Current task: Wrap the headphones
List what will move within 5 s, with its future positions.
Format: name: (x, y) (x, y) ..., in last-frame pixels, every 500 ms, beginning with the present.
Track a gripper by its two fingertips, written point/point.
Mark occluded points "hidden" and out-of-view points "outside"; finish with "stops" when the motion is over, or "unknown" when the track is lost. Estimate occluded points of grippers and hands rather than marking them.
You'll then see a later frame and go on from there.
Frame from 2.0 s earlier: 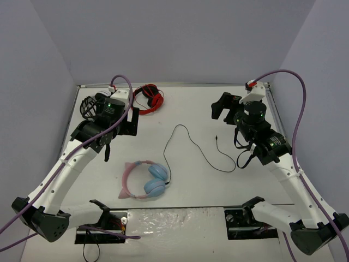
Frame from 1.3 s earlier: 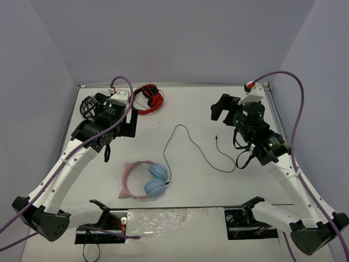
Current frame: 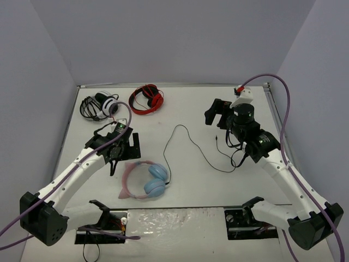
pink and blue cat-ear headphones: (145, 180) (145, 180) (145, 180) (145, 180) (149, 179) (154, 178) (157, 164) (150, 145) (148, 136) (151, 127) (152, 119)
thin black headphone cable: (197, 149) (197, 149) (197, 149) (197, 149) (197, 149) (198, 149) (200, 149) (203, 150) stops
robot's left gripper: (116, 157)/(136, 155) (118, 171)/(137, 167) (119, 184)/(137, 178) (123, 186)/(135, 181) (128, 185)/(130, 184) (132, 183)/(133, 183) (135, 166)/(136, 165) (126, 148)/(127, 148) (122, 140)/(123, 140) (125, 129)/(126, 129) (127, 120)/(128, 120)
robot's right gripper: (206, 113)/(225, 115) (203, 116)/(222, 119) (203, 117)/(221, 119) (203, 117)/(221, 119) (203, 118)/(221, 120) (202, 118)/(221, 120) (201, 119)/(220, 120) (199, 125)/(217, 126) (190, 132)/(206, 130) (182, 139)/(196, 133) (182, 141)/(195, 135)

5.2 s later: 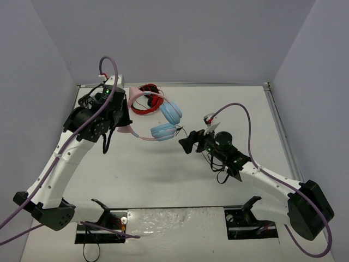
pink and blue cat-ear headphones: (153, 115) (153, 111) (154, 108) (157, 107) (158, 105) (158, 105) (157, 105) (156, 101) (157, 98) (155, 95) (152, 92)
thin black headphone cable: (204, 150) (203, 151) (202, 152) (203, 151) (203, 151) (202, 151) (201, 150) (199, 146) stops
robot's left gripper: (126, 117)/(127, 117) (126, 114)/(127, 114) (126, 109)/(127, 109) (130, 109)/(131, 109) (131, 107)/(132, 107) (131, 109)/(132, 108) (129, 108)/(130, 107) (133, 108)/(133, 108) (133, 104)/(134, 104) (134, 101)/(135, 100) (132, 97)/(132, 96)
robot's right gripper: (179, 141)/(193, 135) (171, 136)/(185, 130) (168, 131)/(182, 126) (167, 128)/(177, 124) (169, 126)/(176, 124) (173, 120)/(178, 119) (177, 120)/(178, 120) (176, 128)/(178, 127) (172, 131)/(174, 131) (171, 134)/(173, 133) (171, 135)/(173, 134)

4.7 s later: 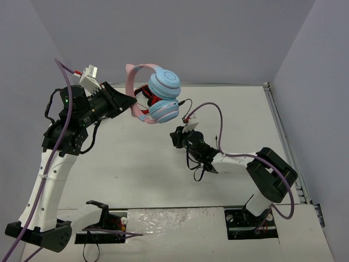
pink and blue cat-ear headphones: (155, 93) (151, 92) (147, 91) (144, 94) (142, 102) (144, 109) (147, 119) (150, 129) (151, 135) (157, 143) (159, 148)
thin black headphone cable: (200, 144) (200, 144) (199, 144) (200, 146) (198, 147) (196, 147) (194, 145) (192, 142) (190, 140) stops
robot's left gripper: (135, 99)/(135, 99) (131, 96)/(132, 96) (126, 95)/(127, 95) (123, 96)/(123, 96) (115, 108)/(116, 108) (120, 111)/(121, 111) (123, 119)/(124, 119) (128, 128)/(128, 128) (129, 135)/(130, 135) (137, 140)/(138, 140) (139, 143)/(140, 144)
robot's right gripper: (171, 134)/(173, 133) (172, 136)/(174, 136) (177, 139)/(179, 138) (183, 139)/(183, 138) (178, 137)/(178, 137) (178, 133)/(178, 133) (176, 124)/(176, 124) (175, 124)/(175, 124) (174, 119)/(174, 119) stops

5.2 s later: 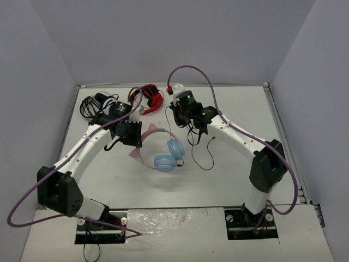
pink and blue cat-ear headphones: (159, 149) (163, 146) (165, 142) (168, 134) (168, 126) (170, 112) (168, 100) (170, 93) (170, 92) (167, 85) (167, 82)
thin black headphone cable: (190, 140) (190, 140) (190, 140) (190, 140) (189, 139) (187, 133) (185, 127) (184, 124) (184, 124) (181, 117) (179, 115)
robot's left gripper: (141, 145)/(141, 145) (145, 142)/(146, 142) (146, 141)/(147, 141) (149, 134)/(150, 134) (149, 129)/(150, 129) (151, 117)/(152, 116) (148, 106)/(149, 106) (153, 101)/(154, 101) (154, 100)/(154, 100) (152, 94)/(153, 93) (153, 90)/(153, 90)
robot's right gripper: (176, 117)/(176, 117) (177, 119)/(177, 119) (177, 119)/(177, 119) (173, 124)/(173, 124) (172, 129)/(172, 129) (169, 136)/(169, 136) (170, 138)/(170, 138) (166, 136)/(166, 136) (171, 133)/(171, 133) (172, 132)/(172, 132) (168, 132)/(168, 132)

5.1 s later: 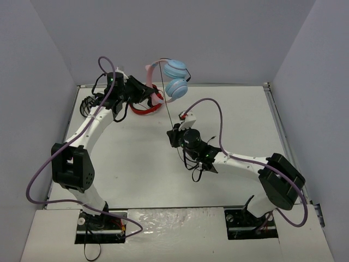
pink and blue cat-ear headphones: (167, 82) (166, 81) (161, 82) (155, 85) (152, 84) (149, 81) (147, 81) (145, 88) (146, 107) (149, 127) (156, 139)
thin black headphone cable: (179, 114) (177, 114) (175, 114) (171, 114) (168, 111) (164, 107) (159, 102) (156, 102) (156, 110) (158, 122) (162, 129)
robot's left gripper: (153, 90)/(153, 90) (153, 91)/(153, 90) (145, 93)/(145, 92) (135, 95)/(136, 94) (129, 95)/(130, 94) (128, 89)/(129, 88) (126, 91)/(126, 91) (124, 95)/(125, 94) (125, 117)/(126, 116) (125, 134)/(126, 134) (134, 144)/(135, 144)
robot's right gripper: (167, 133)/(167, 133) (163, 135)/(163, 135) (165, 132)/(165, 132) (166, 129)/(166, 129) (165, 127)/(165, 127) (163, 128)/(163, 128) (158, 120)/(158, 120) (153, 111)/(153, 111) (157, 102)/(157, 102) (159, 103)/(159, 103) (162, 100)/(162, 100)

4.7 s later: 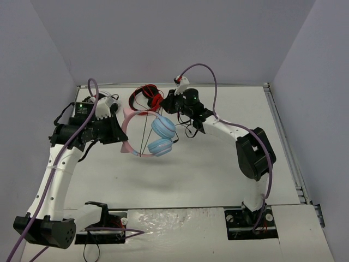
pink and blue cat-ear headphones: (150, 133) (160, 142) (163, 143) (164, 142) (159, 145) (157, 144) stops
thin black headphone cable: (158, 126) (165, 132) (168, 132) (170, 131) (171, 135) (175, 137) stops
robot's left gripper: (126, 138)/(127, 138) (137, 146)/(138, 146) (141, 148)/(141, 148) (144, 146)/(145, 146) (140, 144)/(141, 144) stops
robot's right gripper: (160, 102)/(160, 102) (163, 101)/(163, 101) (169, 98)/(169, 98) (172, 97)/(172, 97) (170, 96)/(171, 95) (165, 96)/(166, 96) (200, 95)/(202, 95) (199, 120)/(200, 120) (201, 132)/(202, 132) (195, 135)/(197, 135) (196, 136)/(199, 136)

